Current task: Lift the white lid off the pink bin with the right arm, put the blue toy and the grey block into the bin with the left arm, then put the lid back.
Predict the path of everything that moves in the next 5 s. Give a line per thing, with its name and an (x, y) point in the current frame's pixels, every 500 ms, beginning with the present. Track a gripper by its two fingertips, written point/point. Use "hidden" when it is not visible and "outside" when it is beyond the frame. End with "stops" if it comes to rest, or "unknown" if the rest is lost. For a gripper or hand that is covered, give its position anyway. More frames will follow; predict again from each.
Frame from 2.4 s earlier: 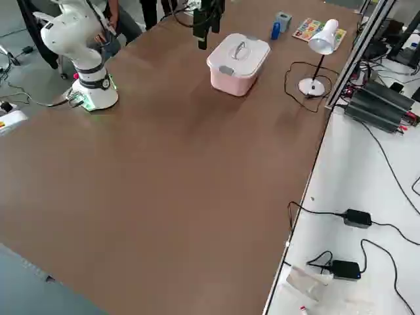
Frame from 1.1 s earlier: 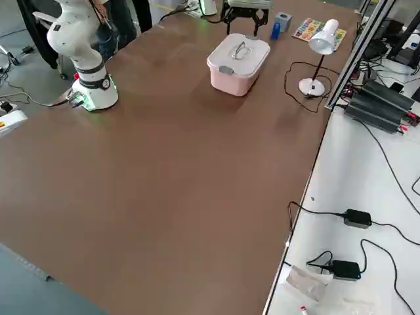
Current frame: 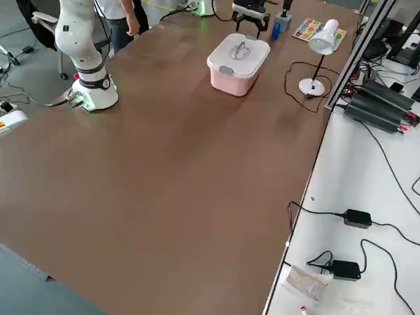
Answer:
white lid with grey handle: (238, 54) (238, 54) (238, 54) (238, 54) (238, 54) (238, 50) (237, 44) (237, 37) (232, 47) (230, 53) (229, 54)
blue toy: (276, 31) (276, 31) (276, 30) (278, 28) (281, 26) (283, 21) (285, 15) (287, 9) hidden hidden hidden
left gripper: (236, 33)/(257, 38) (235, 39)/(255, 45) (235, 44)/(252, 51) (236, 47)/(248, 51) (238, 49)/(243, 51) (239, 45)/(241, 47) (238, 38)/(241, 39) (238, 31)/(241, 31) (234, 40)/(237, 41) (231, 46)/(235, 47) (231, 47)/(234, 48)
right gripper: (283, 17)/(287, 9) (279, 23)/(283, 16) (275, 28)/(280, 21) (278, 26)/(282, 20) (281, 24)/(283, 19) (283, 19)/(285, 14) (285, 12)/(287, 8) (287, 5)/(289, 1) outside outside outside

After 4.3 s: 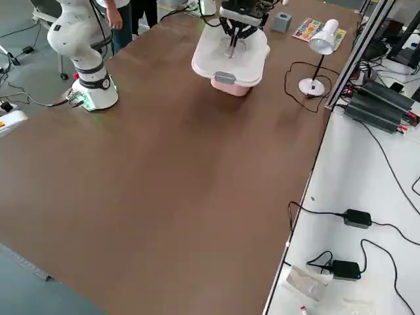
grey block: (282, 22) (282, 22) (282, 22) (282, 22) (282, 22) (282, 22) (283, 22) (285, 19) (289, 13) (293, 8) hidden
right gripper: outside outside outside (287, 10)/(291, 2) (290, 10)/(294, 1) (289, 12)/(293, 4) (284, 19)/(287, 13) (284, 17)/(287, 13) (289, 11)/(291, 7) (293, 5)/(296, 1) outside

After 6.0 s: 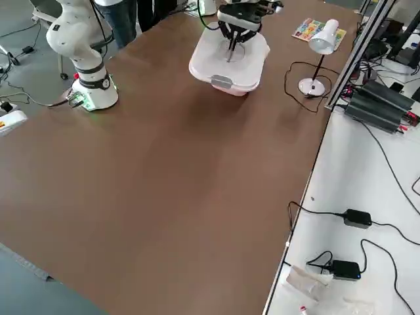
white lid with grey handle: (228, 56) (235, 52) (242, 48) (247, 45) (246, 46) (245, 49) (243, 52) stops
left gripper: (230, 50)/(234, 51) (237, 46)/(240, 47) (243, 41)/(246, 43) (248, 39)/(250, 40) (246, 41)/(249, 42) (245, 44)/(247, 45) (243, 47)/(245, 49) (238, 48)/(245, 51) (235, 44)/(248, 48) (234, 38)/(252, 43) (233, 36)/(254, 39)

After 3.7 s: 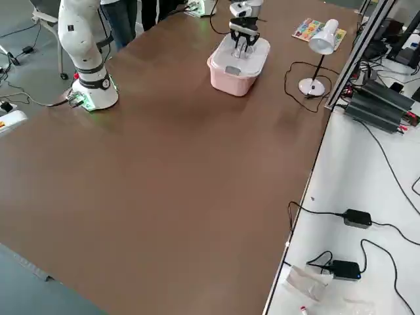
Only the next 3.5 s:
left gripper: (236, 48)/(245, 52) (235, 42)/(250, 46) (234, 36)/(254, 40) (231, 40)/(253, 42) (218, 45)/(240, 43) (199, 48)/(220, 38) (190, 50)/(210, 37) (188, 52)/(206, 38)

